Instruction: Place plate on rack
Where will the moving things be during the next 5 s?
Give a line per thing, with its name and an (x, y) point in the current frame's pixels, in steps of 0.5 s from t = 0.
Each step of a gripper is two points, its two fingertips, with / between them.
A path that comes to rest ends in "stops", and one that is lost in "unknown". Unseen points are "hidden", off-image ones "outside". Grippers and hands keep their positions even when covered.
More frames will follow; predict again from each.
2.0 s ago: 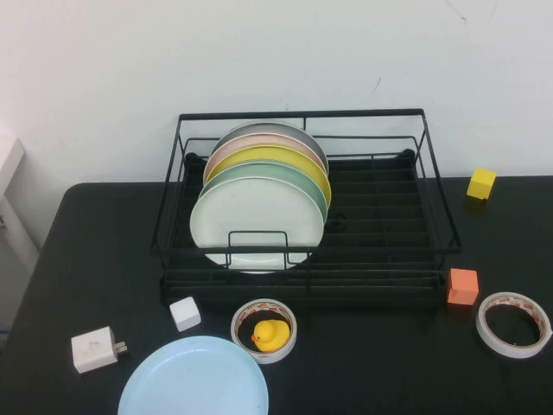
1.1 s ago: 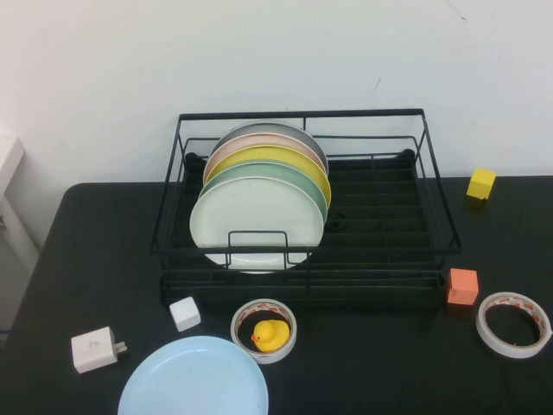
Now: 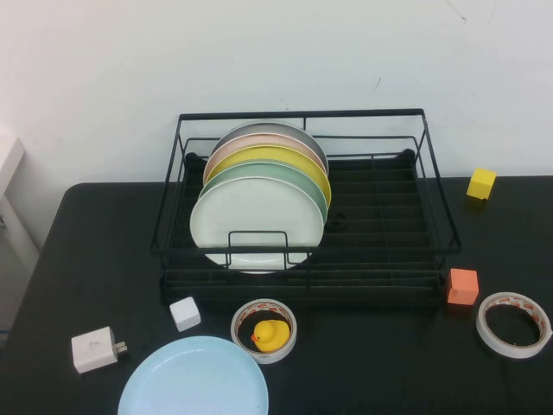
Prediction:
light blue plate: (193, 400) (193, 400) (193, 400) (193, 400) (193, 400) (193, 400) (193, 400) (195, 397) (208, 382) (221, 367) (289, 212)
white tape roll: (264, 331) (264, 331) (264, 331) (264, 331) (264, 331) (264, 331) (264, 331) (267, 331) (282, 331) (297, 331) (297, 331)
yellow rubber duck: (270, 335) (270, 335) (270, 335) (270, 335) (270, 335) (270, 335) (270, 335) (272, 335) (279, 332) (287, 329) (287, 329)
robot's left gripper: outside outside outside outside (86, 380)/(89, 379) (87, 379)/(123, 366) (114, 391)/(148, 384) (121, 394)/(144, 390) (153, 405)/(154, 405) (149, 368)/(150, 368) (205, 233)/(205, 233)
robot's right gripper: outside outside outside outside outside outside outside outside outside outside (486, 398)/(486, 398)

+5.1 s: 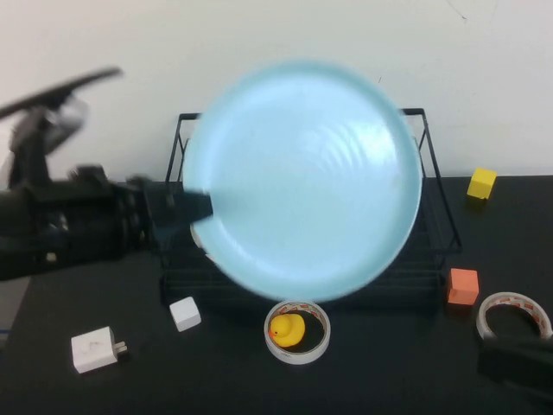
light blue plate: (302, 181) (346, 122) (465, 185) (482, 198) (486, 136) (398, 114) (292, 174) (262, 195) (260, 222) (256, 236) (252, 241)
robot's left gripper: (204, 201)/(205, 201) (235, 158)/(236, 158) (335, 199)/(336, 199) (343, 216)/(372, 221) (240, 128)/(297, 145) outside outside outside outside outside outside
robot's right gripper: (481, 357)/(481, 356) (493, 291)/(512, 237) (512, 228)/(533, 201) (521, 214)/(527, 208) outside (428, 94)/(435, 81) (285, 148)/(289, 135) (268, 173)/(271, 162) (264, 203)/(266, 192) (260, 203)/(266, 173) (283, 134)/(283, 124)

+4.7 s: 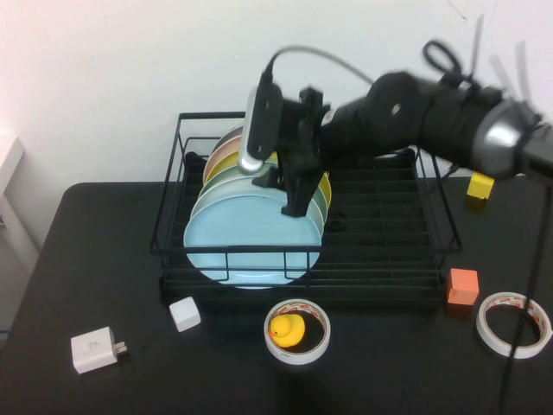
robot's left gripper: outside outside (55, 343)/(55, 343) (59, 347)/(59, 347) (7, 330)/(8, 330) (10, 331)/(10, 331) outside outside outside outside outside
robot's right gripper: (257, 183)/(263, 151) (371, 104)/(371, 102) outside outside outside stops

